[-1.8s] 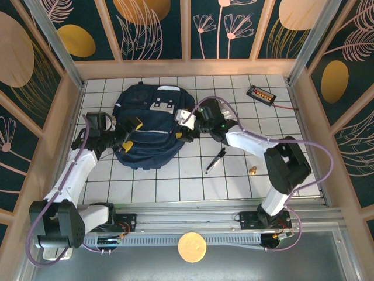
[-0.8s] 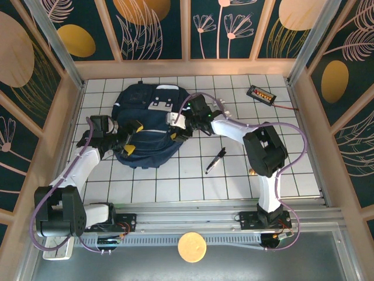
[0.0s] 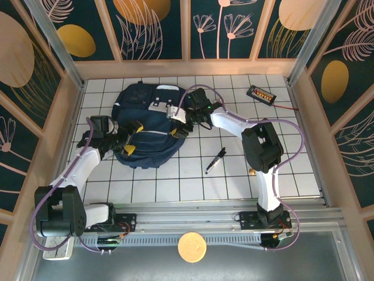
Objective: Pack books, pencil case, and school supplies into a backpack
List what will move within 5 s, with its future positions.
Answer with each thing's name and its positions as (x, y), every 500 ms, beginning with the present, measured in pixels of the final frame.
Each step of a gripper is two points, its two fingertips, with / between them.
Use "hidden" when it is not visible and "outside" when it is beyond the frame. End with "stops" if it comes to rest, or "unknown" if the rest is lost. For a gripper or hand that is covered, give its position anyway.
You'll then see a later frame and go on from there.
navy blue backpack: (150, 125) (150, 125) (150, 125) (150, 125) (150, 125) (150, 125) (152, 125) (154, 126) (157, 127) stops
left gripper: (142, 127)/(134, 147) (142, 127)/(134, 147) (142, 127)/(134, 147) (142, 126)/(133, 146) (141, 125)/(132, 144) (142, 125)/(132, 145) (140, 125)/(133, 140) (137, 122)/(132, 132) (135, 122)/(132, 126) (136, 129)/(134, 132) (136, 130)/(134, 133)
right gripper: (171, 132)/(173, 136) (172, 135)/(174, 138) (173, 137)/(175, 140) (174, 139)/(176, 143) (174, 140)/(176, 143) (171, 139)/(174, 142) (174, 136)/(176, 140) (180, 133)/(182, 137) (185, 131)/(187, 134) (185, 131)/(187, 134) (181, 141)/(183, 143)

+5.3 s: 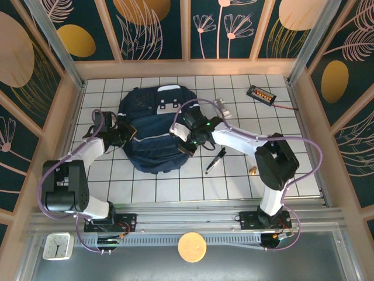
left gripper: (136, 131)/(134, 133) (132, 130)/(131, 134) (133, 134)/(131, 137) (136, 132)/(134, 136) (137, 132)/(135, 135) (138, 129)/(133, 135) (146, 128)/(139, 137) (157, 136)/(157, 140) (161, 136)/(160, 140) (161, 143)/(160, 146) (161, 142)/(160, 146)
right gripper: (178, 148)/(180, 150) (168, 149)/(169, 152) (165, 142)/(166, 146) (157, 144)/(158, 148) (181, 126)/(181, 129) (178, 124)/(178, 128) (176, 123)/(177, 126) (174, 120)/(174, 123) (174, 119)/(174, 122) (172, 119)/(173, 122) (169, 115)/(170, 118)

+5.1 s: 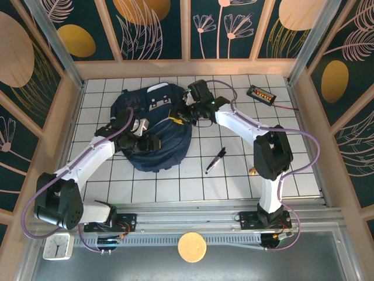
navy blue backpack: (153, 125) (149, 124) (149, 123) (149, 123) (149, 123) (149, 123) (150, 123) (151, 122) (146, 122) stops
left gripper: (161, 142)/(160, 146) (156, 138)/(156, 141) (156, 134)/(155, 138) (155, 133)/(155, 137) (153, 135)/(152, 138) (150, 136)/(150, 140) (143, 137)/(142, 140) (126, 135)/(126, 138) (124, 127)/(124, 131) (129, 121)/(129, 126) (130, 121)/(129, 126)
right gripper: (169, 115)/(169, 118) (165, 114)/(166, 117) (165, 116)/(166, 119) (166, 118)/(167, 121) (166, 119)/(167, 121) (166, 119)/(167, 122) (169, 119)/(169, 122) (177, 120)/(178, 123) (171, 119)/(176, 124) (155, 124)/(163, 130) (151, 123)/(159, 130)

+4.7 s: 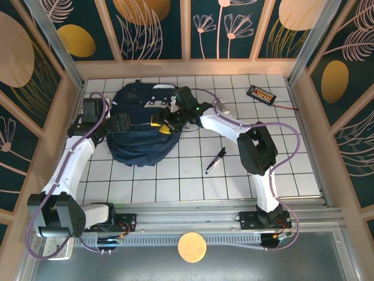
navy blue backpack: (144, 122) (144, 122) (144, 122) (144, 122) (144, 122) (145, 122) (151, 121) (158, 122) stops
left gripper: (130, 121)/(129, 126) (130, 122)/(129, 127) (134, 124)/(133, 129) (142, 131)/(140, 136) (139, 125)/(137, 130) (137, 117)/(136, 121) (147, 112)/(146, 115) (158, 117)/(157, 120) stops
right gripper: (151, 124)/(160, 131) (150, 122)/(159, 129) (148, 117)/(155, 125) (146, 113)/(152, 121) (147, 113)/(154, 121) (166, 113)/(179, 125) (214, 128)/(231, 140) (215, 156)/(231, 163) (212, 159)/(227, 165) (213, 161)/(224, 166) (219, 163)/(224, 166)

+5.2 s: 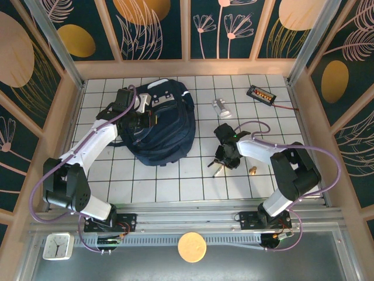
white marker with black cap: (222, 166) (224, 159) (205, 139) (170, 118) (160, 115) hidden hidden hidden hidden hidden hidden
thin dark pen: (219, 157) (219, 157) (219, 157) (219, 157) (219, 157) (219, 157) (219, 157) (219, 157) (219, 157) (214, 146) (210, 135)
left gripper: (157, 118)/(157, 121) (157, 118)/(156, 121) (157, 116)/(156, 119) (157, 112)/(157, 115) (158, 110)/(158, 113) (158, 110)/(158, 113) (159, 111)/(159, 114) (160, 112)/(160, 115) stops
right gripper: (221, 163)/(224, 166) (222, 155)/(226, 158) (203, 135)/(206, 137) (169, 115)/(171, 118) (160, 112)/(162, 115) (160, 112)/(164, 118) (195, 104)/(213, 118) (214, 150)/(233, 166) (210, 155)/(223, 164) (208, 144)/(217, 151) (207, 134)/(211, 137)

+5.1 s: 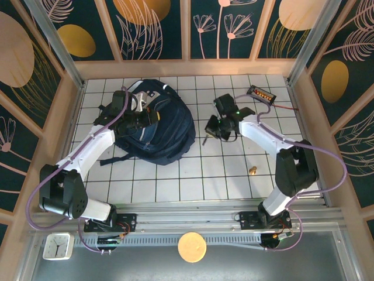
thin dark pen: (209, 133) (192, 127) (175, 121) (165, 118) hidden hidden hidden hidden hidden hidden hidden
left gripper: (159, 115)/(159, 118) (159, 112)/(159, 115) (160, 110)/(160, 113) (161, 109)/(161, 112) (164, 109)/(163, 114) (152, 119)/(144, 132) (144, 127)/(135, 143) (144, 129)/(138, 143) (145, 131)/(139, 143) (145, 128)/(141, 138) (146, 126)/(144, 134)
right gripper: (206, 132)/(210, 135) (190, 127)/(193, 129) (174, 121)/(176, 124) (167, 119)/(171, 122) (176, 120)/(185, 126) (176, 128)/(190, 134) (175, 132)/(189, 139) (175, 131)/(190, 137) (174, 131)/(188, 137) (168, 134)/(178, 138) (162, 137)/(169, 140)

